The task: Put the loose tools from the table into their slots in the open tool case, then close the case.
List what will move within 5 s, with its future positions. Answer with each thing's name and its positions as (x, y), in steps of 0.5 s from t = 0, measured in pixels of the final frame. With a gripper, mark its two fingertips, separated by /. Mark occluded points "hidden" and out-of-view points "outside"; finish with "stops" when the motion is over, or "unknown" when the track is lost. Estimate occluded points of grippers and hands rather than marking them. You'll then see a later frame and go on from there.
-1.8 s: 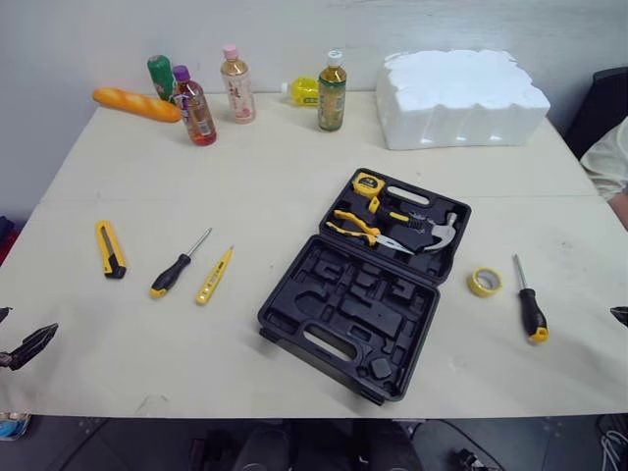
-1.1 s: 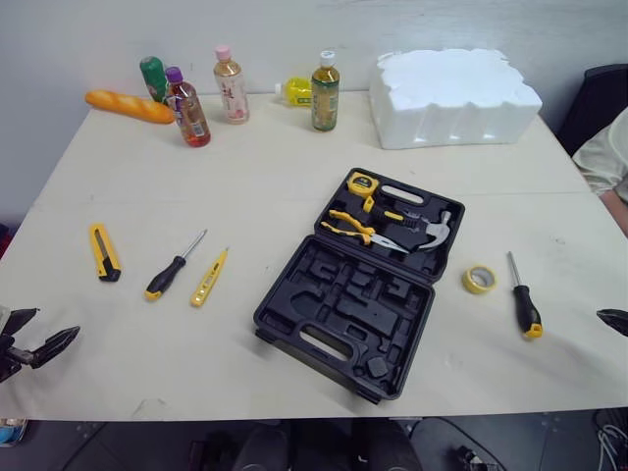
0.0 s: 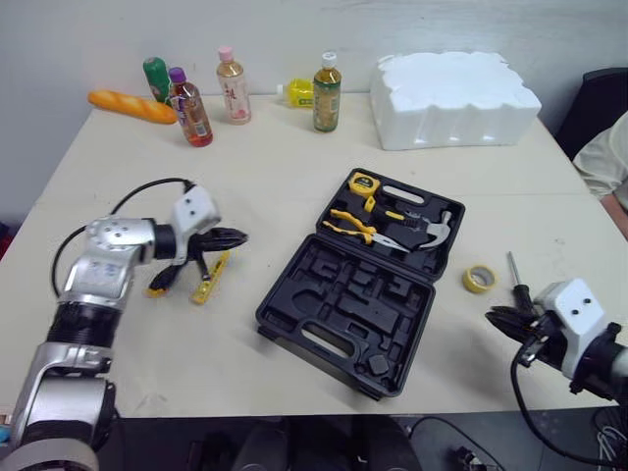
black tool case: (361, 286) (361, 285) (359, 285) (347, 285) (339, 288) (344, 292) stops
black and yellow screwdriver: (174, 268) hidden (172, 267) hidden (152, 278) (159, 274) (161, 273) (157, 276) (153, 278) (156, 275) (210, 274)
black and yellow screwdriver: (524, 302) (525, 302) hidden (503, 290) (501, 290) (507, 292) stops
yellow voltage tester pen: (211, 277) (212, 276) hidden (194, 285) (193, 286) (198, 283) (200, 281) (196, 283) stops
yellow utility knife: hidden (108, 248) (105, 249) (88, 259) (80, 265) (89, 260) (93, 257) (87, 261) stops
left gripper: (245, 234)/(247, 238) (296, 228)/(297, 232) (313, 231)/(313, 235) (286, 250)/(285, 254) (273, 260)/(272, 266) (209, 278)/(216, 294) (67, 304)/(85, 323) (26, 298)/(55, 319) (77, 277)/(114, 301) (140, 275)/(163, 291) (209, 274)/(211, 287)
right gripper: (485, 315)/(491, 308) (451, 303)/(456, 298) (433, 284)/(437, 279) (408, 264)/(411, 259) (395, 257)/(398, 252) (451, 287)/(461, 270) (555, 321)/(579, 296) (565, 310)/(593, 279) (478, 279)/(500, 236) (342, 270)/(346, 207) (351, 282)/(359, 224)

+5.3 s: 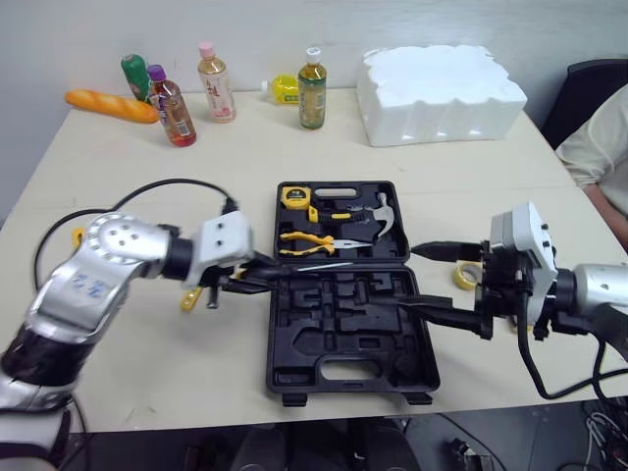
black and yellow screwdriver: (289, 271) (308, 275) (320, 277) (320, 278) (321, 280) (322, 282) (323, 284) (319, 284) stops
yellow utility knife: (88, 257) (90, 256) (92, 256) (94, 255) (95, 254) (98, 255) (104, 256) (95, 259) hidden hidden hidden
left gripper: (286, 268)/(282, 284) (315, 273)/(310, 285) (332, 276)/(328, 284) (332, 273)/(329, 280) (332, 271)/(331, 277) (335, 276)/(333, 281) (337, 280)/(335, 285) (250, 272)/(258, 293) (205, 258)/(218, 293) (226, 245)/(236, 285) (247, 232)/(254, 277)
right gripper: (394, 302)/(409, 250) (399, 321)/(420, 272) (401, 332)/(427, 286) (399, 332)/(426, 286) (397, 333)/(425, 287) (395, 335)/(422, 289) (398, 333)/(424, 290) (462, 327)/(492, 290) (503, 321)/(540, 291) (502, 317)/(547, 294) (501, 312)/(553, 296)

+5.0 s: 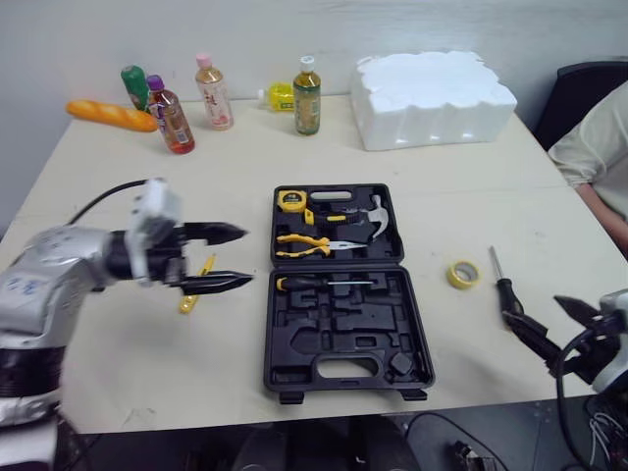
black and yellow screwdriver: (508, 294) (509, 290) (509, 286) (475, 279) (411, 286) (368, 291) (360, 292) stops
left gripper: (247, 232)/(254, 277) (298, 228)/(299, 282) (349, 225)/(344, 287) (333, 241)/(327, 299) (299, 263)/(291, 316) (282, 277)/(274, 326) (288, 275)/(282, 323) (292, 272)/(287, 320) stops
right gripper: (501, 312)/(553, 296) (502, 308)/(538, 297) (503, 303)/(523, 297) (465, 295)/(478, 288) (399, 296)/(404, 288) (353, 297)/(354, 287) (351, 299)/(353, 274) (354, 295)/(358, 267) (348, 290)/(349, 284) (344, 291)/(345, 286) (342, 295)/(343, 288)

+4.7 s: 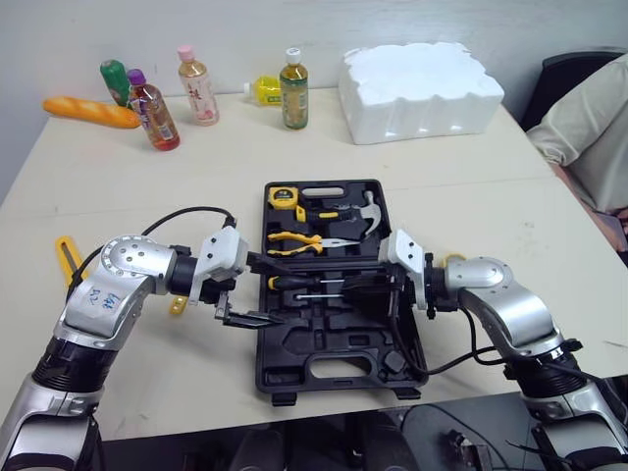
black and yellow screwdriver: (357, 295) (362, 298) (364, 299) (362, 297) (363, 300) (358, 299) (356, 299) (355, 299) (354, 299) (367, 303) (366, 297)
yellow voltage tester pen: (188, 286) (192, 286) (193, 287) (191, 286) (192, 287) (186, 291) (185, 291) (185, 290) (185, 289) (272, 294) (314, 321)
yellow utility knife: (72, 266) (78, 265) (81, 265) (80, 265) (81, 267) (74, 273) (72, 274) (71, 273) (71, 273) (80, 263) (85, 260)
left gripper: (291, 273)/(286, 321) (295, 273)/(290, 322) (303, 272)/(298, 320) (171, 295)/(193, 326) (0, 326)/(16, 340) (57, 310)/(94, 330) (102, 301)/(133, 318) (143, 294)/(162, 306) (185, 287)/(191, 293) (261, 289)/(262, 305) (304, 316)/(300, 329)
right gripper: (341, 291)/(341, 286) (344, 297)/(345, 290) (345, 300)/(347, 293) (473, 291)/(498, 260) (577, 305)/(617, 280) (535, 284)/(567, 250) (469, 282)/(491, 240) (396, 286)/(407, 234) (323, 289)/(324, 228) (367, 340)/(365, 276) (384, 368)/(391, 308)

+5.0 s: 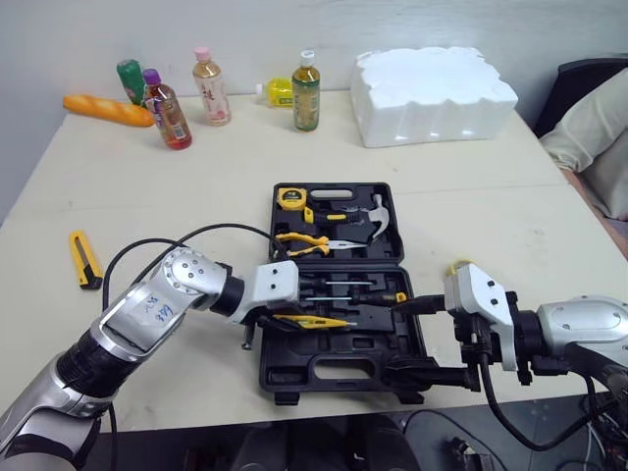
yellow voltage tester pen: (314, 321) (316, 308) (316, 311) (316, 313) (316, 313) (314, 315) (313, 314) (314, 316) (312, 317) (309, 317) (303, 315)
left gripper: (304, 316)/(300, 329) (309, 304)/(306, 316) (318, 292)/(312, 310) (325, 288)/(316, 307) (320, 308)/(318, 314) (297, 308)/(300, 318) (164, 311)/(195, 331) (10, 351)/(59, 346) (58, 300)/(87, 299) (96, 260)/(108, 263) (86, 262)/(100, 266)
right gripper: (384, 368)/(391, 308) (386, 360)/(394, 303) (384, 361)/(393, 305) (382, 359)/(391, 304) (380, 345)/(387, 292) (398, 339)/(409, 289) (489, 301)/(516, 267) (526, 276)/(556, 246) (422, 282)/(431, 232) (334, 284)/(326, 219) (314, 272)/(308, 207)

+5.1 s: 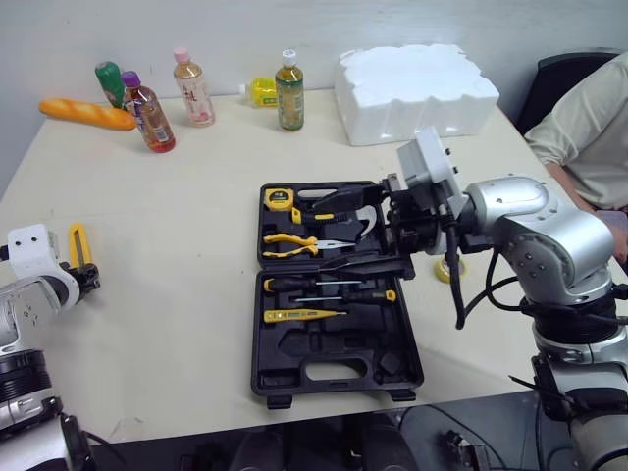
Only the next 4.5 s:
black tool case: (332, 297) (341, 297) (341, 294) (341, 294) (342, 294) (342, 294) (342, 296) (343, 296) (339, 296) (351, 297)
black and yellow screwdriver: (302, 285) (313, 285) (311, 283) (311, 283) (313, 283) (313, 283) (313, 283) (315, 284) (311, 284) (323, 282)
black and yellow screwdriver: (355, 297) (366, 300) (364, 296) (364, 296) (366, 296) (365, 296) (365, 298) (367, 299) (363, 298) (376, 299)
yellow voltage tester pen: (302, 315) (311, 316) (311, 313) (311, 313) (313, 312) (313, 312) (312, 314) (313, 314) (310, 314) (321, 313)
yellow utility knife: (81, 255) (276, 259) (334, 334) (341, 338) (341, 339) (341, 339) (339, 341) (341, 341) (338, 341) (348, 341)
left gripper: (81, 263)/(97, 267) (254, 259)/(258, 284) (316, 318)/(313, 346) (325, 321)/(321, 348) (344, 314)/(338, 333) (343, 328)/(341, 336) (339, 309)/(333, 338) (199, 245)/(216, 279) (154, 259)/(172, 292) (332, 231)/(326, 284)
right gripper: (317, 271)/(311, 206) (382, 332)/(383, 268) (409, 383)/(417, 327) (412, 379)/(422, 325) (409, 373)/(421, 318) (403, 371)/(415, 316) (416, 365)/(429, 314) (558, 322)/(599, 291) (585, 310)/(626, 285) (496, 301)/(501, 255)

